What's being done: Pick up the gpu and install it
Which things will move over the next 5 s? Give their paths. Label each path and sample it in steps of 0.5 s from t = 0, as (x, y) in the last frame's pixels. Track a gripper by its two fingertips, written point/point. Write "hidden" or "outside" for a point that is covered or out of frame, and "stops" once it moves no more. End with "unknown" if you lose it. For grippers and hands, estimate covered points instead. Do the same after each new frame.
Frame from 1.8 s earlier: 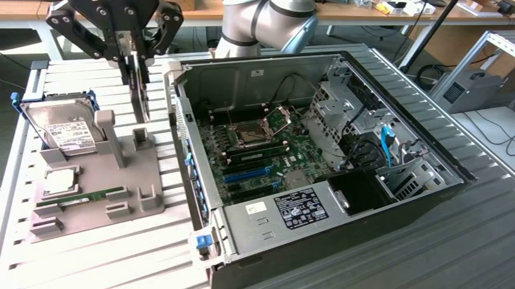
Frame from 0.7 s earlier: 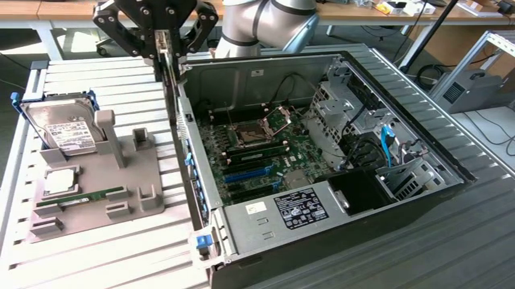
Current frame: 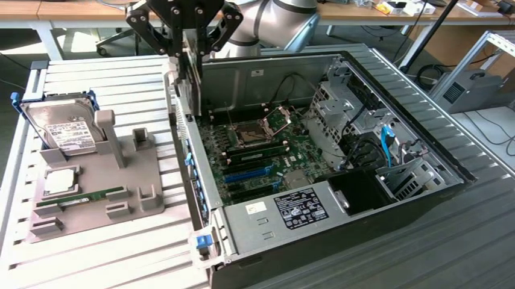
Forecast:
green graphics card with black cooler: (194, 78) (209, 76) (223, 75) (237, 74) (251, 72) (265, 71) (279, 69) (291, 68) (300, 67) (306, 67) (313, 67)
black two-finger gripper: (187, 78)/(200, 77) (202, 76)/(214, 76) (217, 75)/(229, 74) (231, 74)/(243, 73) (246, 73)/(258, 72) (261, 72)/(272, 71) (275, 70)/(286, 69) (287, 69)/(297, 69) (296, 69)/(307, 68) (303, 69)/(313, 68) (310, 69)/(320, 67)

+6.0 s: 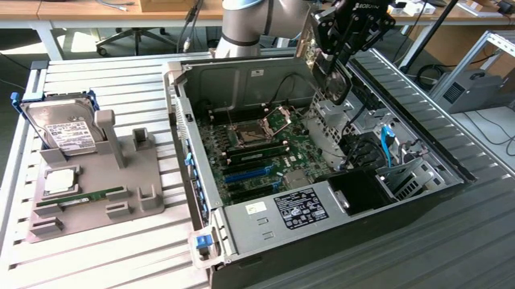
green graphics card with black cooler: (325, 66) (325, 66) (325, 66) (324, 66) (324, 66) (321, 67) (319, 67) (318, 68) stops

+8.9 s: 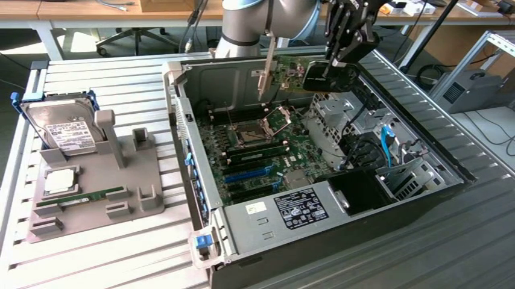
green graphics card with black cooler: (310, 73) (310, 74) (310, 74) (311, 74) (311, 75) (310, 75) (309, 77) (308, 79) (307, 81) (306, 83) (304, 85)
black two-finger gripper: (330, 78)/(330, 72) (330, 78)/(330, 72) (331, 78)/(330, 73) (331, 79)/(330, 73) (332, 79)/(330, 73) (331, 79)/(329, 74) (330, 80)/(328, 75) (329, 82)/(327, 76) (328, 83)/(326, 78) stops

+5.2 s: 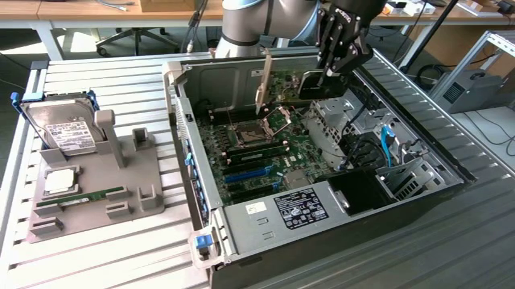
green graphics card with black cooler: (304, 85) (302, 89) (299, 91) (297, 93) (293, 95) (290, 97) (288, 97) (285, 98) (282, 99) (281, 101) (279, 104)
black two-finger gripper: (325, 87)/(323, 81) (323, 90)/(321, 84) (321, 92)/(319, 86) (319, 94)/(317, 88) (315, 95)/(314, 90) (312, 97)/(310, 91) (309, 98)/(307, 92) (306, 98)/(304, 93) (303, 99)/(302, 94) (301, 102)/(300, 96) (300, 104)/(298, 99)

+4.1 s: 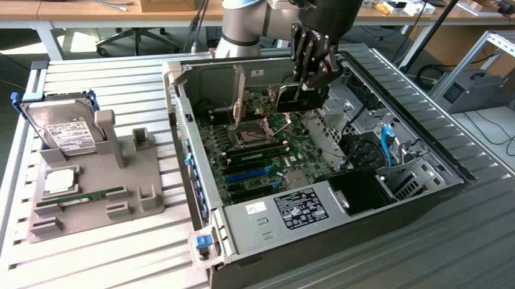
green graphics card with black cooler: (282, 99) (280, 101) (279, 104) (278, 107) (276, 109) (275, 112) (273, 115) (272, 118) (271, 119) stops
black two-finger gripper: (303, 100)/(301, 94) (301, 102)/(299, 97) (299, 105)/(298, 99) (298, 108)/(296, 102) (296, 110)/(295, 105) (295, 113)/(293, 108) (293, 116)/(291, 110) (291, 119)/(289, 113) (291, 120)/(289, 114) stops

